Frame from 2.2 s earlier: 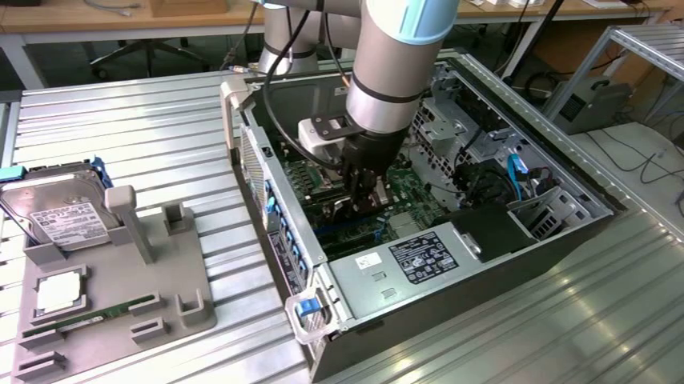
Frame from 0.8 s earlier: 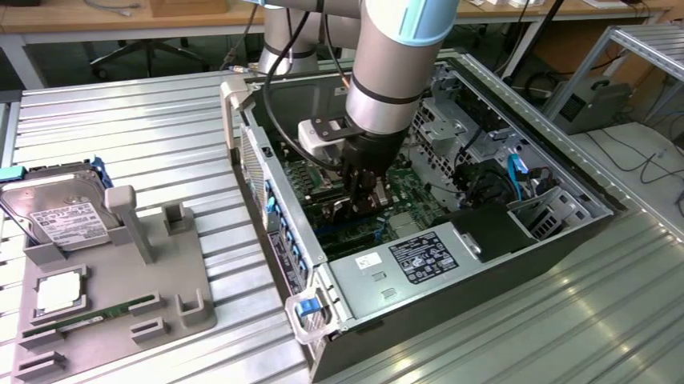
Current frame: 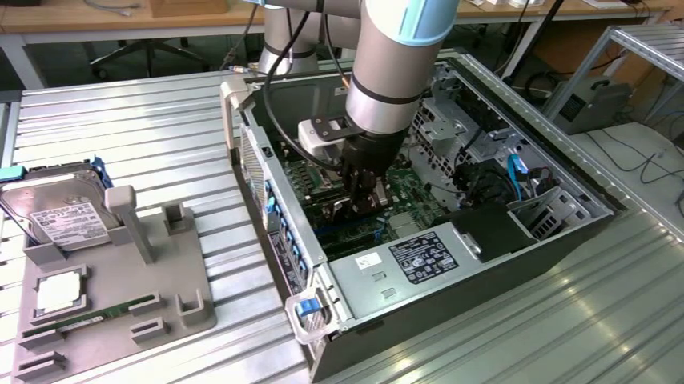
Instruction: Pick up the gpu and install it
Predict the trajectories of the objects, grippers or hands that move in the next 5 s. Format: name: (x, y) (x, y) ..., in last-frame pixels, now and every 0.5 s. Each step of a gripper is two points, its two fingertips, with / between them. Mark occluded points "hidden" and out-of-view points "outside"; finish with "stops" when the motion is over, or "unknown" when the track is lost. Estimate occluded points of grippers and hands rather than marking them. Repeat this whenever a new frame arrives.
black robot gripper: (359, 211)/(357, 206) (359, 211)/(357, 206) (359, 211)/(357, 206) (359, 211)/(357, 206) (359, 211)/(357, 206) (360, 212)/(356, 205) (361, 214)/(355, 203) (365, 218)/(351, 197) (370, 223)/(346, 190) (372, 220)/(346, 186) (374, 217)/(346, 183)

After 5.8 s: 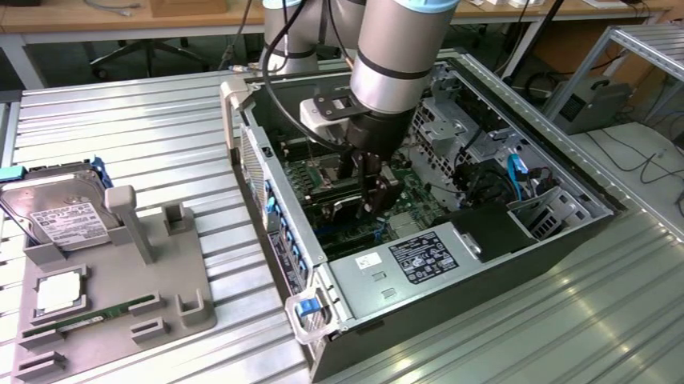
black robot gripper: (377, 212)/(346, 177) (374, 209)/(350, 181) (370, 205)/(353, 185) (366, 201)/(358, 190) (364, 199)/(360, 193) (366, 201)/(359, 191) (368, 204)/(356, 187) stops

